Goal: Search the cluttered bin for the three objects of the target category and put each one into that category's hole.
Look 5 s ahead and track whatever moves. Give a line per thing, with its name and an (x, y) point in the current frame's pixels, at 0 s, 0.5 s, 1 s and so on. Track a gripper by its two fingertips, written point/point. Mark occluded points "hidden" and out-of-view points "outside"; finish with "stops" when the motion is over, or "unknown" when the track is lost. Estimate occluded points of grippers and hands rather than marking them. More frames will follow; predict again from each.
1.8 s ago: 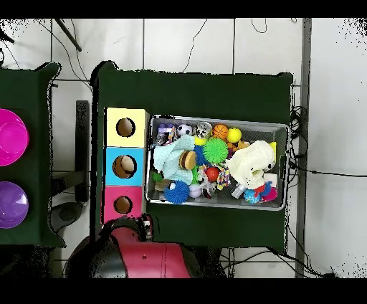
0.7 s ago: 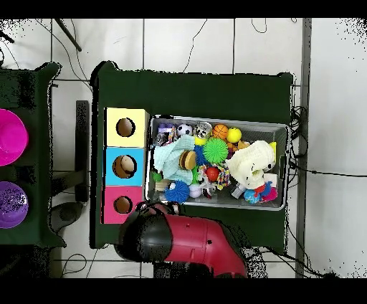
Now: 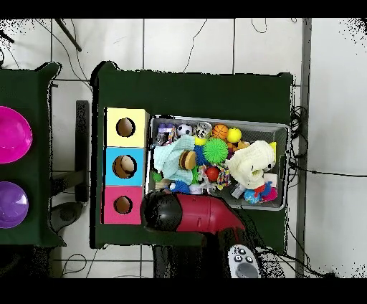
gripper: (161, 196)/(173, 195) (155, 192)/(166, 190) (158, 188)/(168, 186) (159, 186)/(169, 185) (159, 187)/(169, 185) (159, 187)/(169, 185) (159, 187)/(169, 184) (158, 183)/(168, 180) (157, 178)/(167, 176) (156, 175)/(166, 173) (155, 168)/(166, 166)

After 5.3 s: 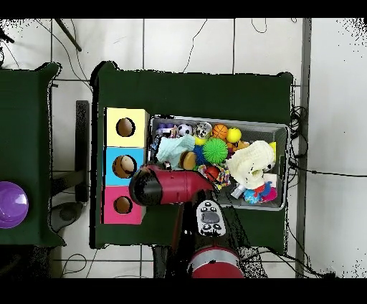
light blue cloth: (176, 156) (180, 153) (182, 148) stops
multicolored patterned cloth: (171, 137) (171, 136) (171, 136) (171, 135) (171, 135) (175, 134) (179, 134) (180, 134) (180, 134) (178, 134) (177, 134)
gripper: (155, 167)/(166, 165) (151, 160)/(162, 158) (152, 149)/(164, 147) (152, 143)/(163, 141) (152, 144)/(163, 142) (154, 143)/(165, 141) (165, 138)/(176, 137) (169, 137)/(181, 136) (168, 139)/(180, 138) (165, 139)/(176, 137) (161, 140)/(172, 138)

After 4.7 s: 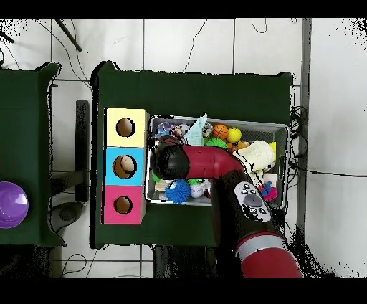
gripper: (162, 139)/(173, 138) (161, 139)/(172, 138) (161, 139)/(172, 138) (161, 139)/(172, 138) (161, 136)/(172, 134) (163, 131)/(175, 128) (164, 129)/(176, 127) (165, 129)/(177, 127) (172, 133)/(184, 131) (176, 139)/(187, 137) (174, 141)/(185, 139)

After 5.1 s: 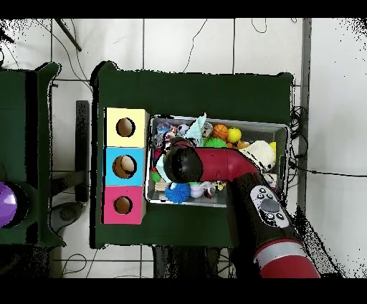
multicolored patterned cloth: (172, 135) (172, 135) (172, 135) (172, 135) (172, 135) (172, 135) (171, 134) (171, 133) (173, 131) (174, 128) (178, 126)
gripper: (171, 140)/(183, 138) (165, 138)/(177, 135) (165, 137)/(176, 134) (164, 140)/(175, 137) (163, 146)/(174, 144) (162, 148)/(173, 146) (169, 146)/(170, 146) (168, 146)/(168, 146) (166, 142)/(166, 142) (164, 139)/(164, 139) (165, 135)/(165, 135)

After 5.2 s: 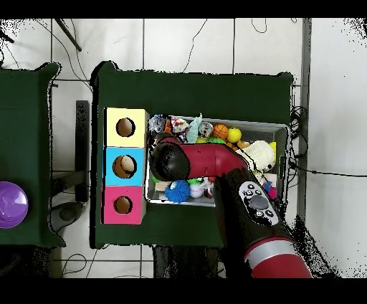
gripper: (165, 135)/(165, 135) (165, 135)/(165, 135) (164, 135)/(166, 134) (160, 136)/(171, 133) (160, 136)/(171, 133) (161, 134)/(173, 132) (167, 130)/(179, 128) (173, 119)/(185, 117) (174, 113)/(186, 111) (178, 112)/(190, 111) (192, 120)/(204, 118)

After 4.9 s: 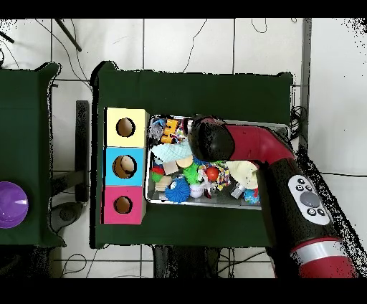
gripper: (191, 119)/(203, 117) (194, 128)/(206, 127) (188, 140)/(199, 138) (182, 147)/(193, 145) (179, 149)/(190, 146) (179, 149)/(190, 146) (177, 149)/(189, 146) (172, 149)/(183, 147) (171, 150)/(182, 147) (172, 149)/(183, 147) (174, 144)/(186, 142)

